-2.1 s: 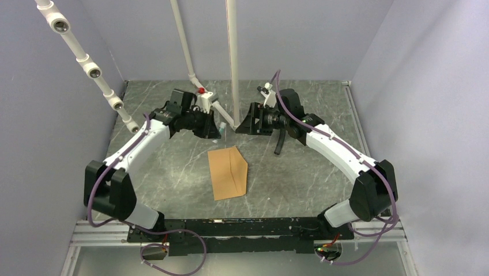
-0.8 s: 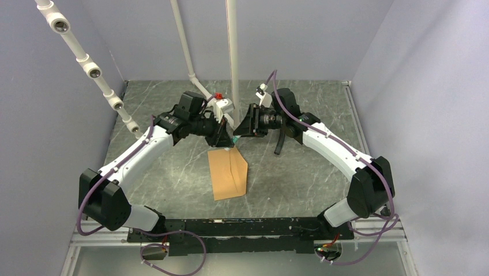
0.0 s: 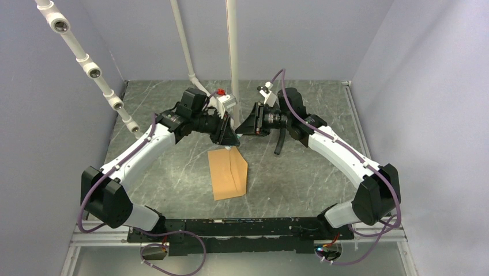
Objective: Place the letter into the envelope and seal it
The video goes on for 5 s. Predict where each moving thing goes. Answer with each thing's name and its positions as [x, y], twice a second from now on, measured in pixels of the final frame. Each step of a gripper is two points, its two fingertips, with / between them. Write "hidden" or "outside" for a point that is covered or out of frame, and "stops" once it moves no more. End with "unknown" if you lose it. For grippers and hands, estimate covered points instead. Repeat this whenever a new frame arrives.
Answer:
green and white glue stick: [234, 141] [239, 140] [230, 147] [231, 144] [230, 143] [230, 142] [231, 141] [233, 141] [225, 151] [225, 141] [224, 129]
small translucent glue cap: [240, 135] [246, 134] [237, 142] [238, 139] hidden hidden hidden hidden hidden hidden [287, 159]
robot's left gripper: [238, 142]/[239, 143] [241, 142]/[242, 143] [233, 149]/[234, 151] [234, 146]/[235, 148] [234, 144]/[235, 146] [234, 143]/[235, 145] [234, 141]/[235, 143] [236, 140]/[237, 142] [227, 153]/[228, 155] [227, 149]/[228, 151] [226, 132]/[228, 134]
robot's right gripper: [236, 132]/[238, 133] [243, 131]/[245, 133] [263, 116]/[263, 116] [242, 130]/[250, 135] [234, 135]/[240, 138] [234, 135]/[237, 137] [233, 135]/[234, 135] [237, 133]/[238, 134] [248, 128]/[249, 127] [266, 136]/[269, 137] [286, 157]/[289, 158]

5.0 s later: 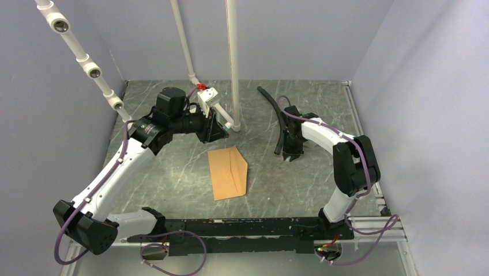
green and white glue stick: [224, 129] [224, 129] [224, 128] [227, 116] [227, 103] [224, 98] [230, 98] [227, 109] [232, 117] [233, 115] [231, 104]
robot's left gripper: [226, 132]/[228, 134] [226, 133]/[228, 135] [226, 132]/[228, 134] [230, 121]/[232, 122] [232, 102]/[233, 102] [228, 100]/[230, 100] [223, 104]/[231, 104] [229, 110]/[235, 111] [233, 114]/[235, 115] [237, 115]/[238, 115] [235, 108]/[236, 110]
robot's right gripper: [286, 160]/[290, 160] [285, 164]/[291, 165] [283, 163]/[295, 165] [272, 130]/[286, 132] [226, 123]/[238, 120] [220, 113]/[223, 112] [228, 113]/[231, 112] [228, 124]/[230, 122] [232, 130]/[234, 128] [234, 128]/[236, 126] [239, 121]/[240, 115]

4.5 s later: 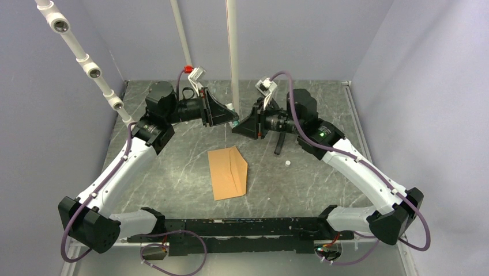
green and white glue stick: [233, 115] [231, 104] [230, 95] [235, 91] [235, 88] [229, 91] [228, 96] [228, 97] [228, 97] [227, 96] [222, 98]
robot's left gripper: [237, 115]/[238, 116] [236, 108]/[236, 110] [234, 92]/[234, 92] [238, 89]/[238, 88] [239, 90]/[239, 89] [234, 89]/[234, 90] [232, 95]/[232, 97] [232, 98]/[231, 99] [233, 100]/[233, 101] [232, 96]/[231, 98] [228, 97]/[227, 100]
robot's right gripper: [234, 128]/[236, 126] [239, 122]/[240, 116] [248, 110]/[259, 97] [240, 107]/[252, 91] [241, 100]/[244, 96] [237, 100]/[238, 99] [241, 101]/[243, 100] [240, 111]/[251, 91] [234, 112]/[241, 97] [234, 104]/[235, 102] [230, 108]/[231, 106]

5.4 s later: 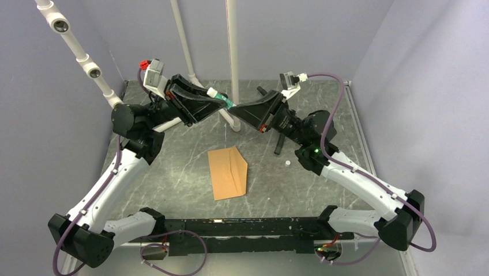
green and white glue stick: [222, 98] [221, 96] [226, 92] [228, 92] [228, 93] [226, 92] [224, 94] [223, 96] [223, 96] [225, 92] [226, 89]
robot's left gripper: [227, 98]/[226, 101] [224, 92]/[224, 94] [229, 91]/[229, 90] [232, 92]/[232, 91] [232, 91]/[232, 91] [232, 91]/[231, 90] [227, 92]/[227, 93] [228, 96]/[228, 98] [226, 93]/[226, 94] [232, 89]/[231, 87] [231, 88]/[230, 87]
robot's right gripper: [229, 107]/[229, 107] [229, 105]/[227, 105] [242, 110]/[255, 89] [235, 111]/[243, 95] [235, 105]/[238, 98] [234, 104]/[237, 98] [232, 103]/[234, 100] [236, 102]/[235, 103] [245, 111]/[253, 98] [230, 98]/[242, 79] [227, 95]/[232, 87]

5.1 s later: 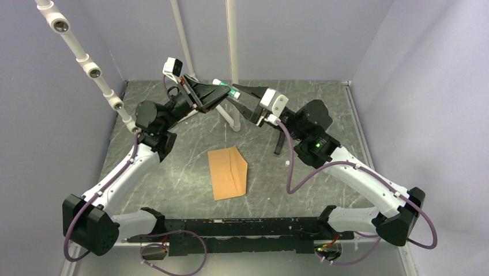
green and white glue stick: [226, 88] [225, 87] [224, 87] [227, 89] [231, 91] [236, 93] [239, 95] [237, 97] stops
robot's left gripper: [231, 88]/[229, 87] [229, 86]/[227, 85] [229, 86]/[227, 85] [233, 89]/[226, 84] [224, 88]/[219, 80] [229, 95]/[224, 85] [229, 96]/[226, 90] stops
robot's right gripper: [226, 96]/[232, 85] [226, 94]/[231, 84] [226, 92]/[230, 85] [229, 95]/[233, 89] [238, 102]/[242, 96] [237, 102]/[241, 96] [241, 101]/[244, 95] [237, 107]/[239, 100] [236, 105]/[239, 99] [231, 106]/[239, 88] [223, 100]/[228, 85]

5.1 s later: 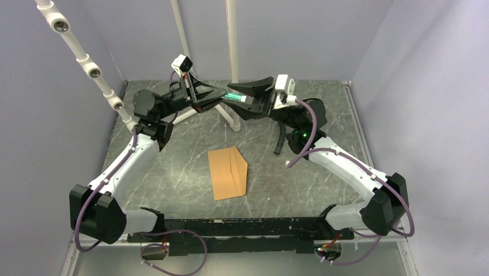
green and white glue stick: [233, 97] [233, 93] [234, 85] hidden hidden hidden hidden hidden hidden hidden hidden
robot's left gripper: [228, 93]/[227, 91] [227, 90]/[226, 89] [232, 97]/[224, 85] [216, 131]/[223, 126] [214, 159]/[215, 158] [218, 165]/[218, 165] [218, 169]/[218, 169] stops
robot's right gripper: [223, 99]/[228, 85] [224, 96]/[226, 90] [223, 91]/[226, 85] [240, 96]/[244, 94] [227, 165]/[231, 162] [224, 170]/[228, 168] [226, 174]/[230, 171] [226, 173]/[230, 170] [226, 170]/[229, 167] [228, 181]/[231, 178] [224, 172]/[228, 170]

